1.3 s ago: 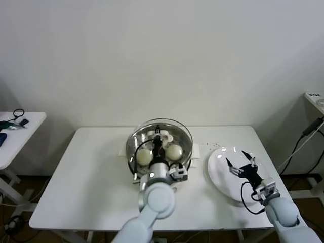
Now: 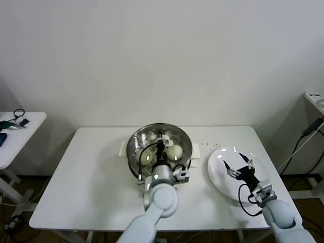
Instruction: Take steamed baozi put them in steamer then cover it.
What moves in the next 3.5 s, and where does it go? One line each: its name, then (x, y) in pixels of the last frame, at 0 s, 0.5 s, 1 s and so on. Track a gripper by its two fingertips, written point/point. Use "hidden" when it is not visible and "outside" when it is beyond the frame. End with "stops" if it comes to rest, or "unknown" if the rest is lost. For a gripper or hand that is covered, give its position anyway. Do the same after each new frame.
robot's left gripper: (159, 130)/(159, 132) (158, 130)/(158, 133) (155, 128)/(157, 139) (143, 129)/(149, 144) (109, 140)/(124, 153) (84, 154)/(107, 160) (70, 166)/(94, 166) (67, 171)/(91, 170)

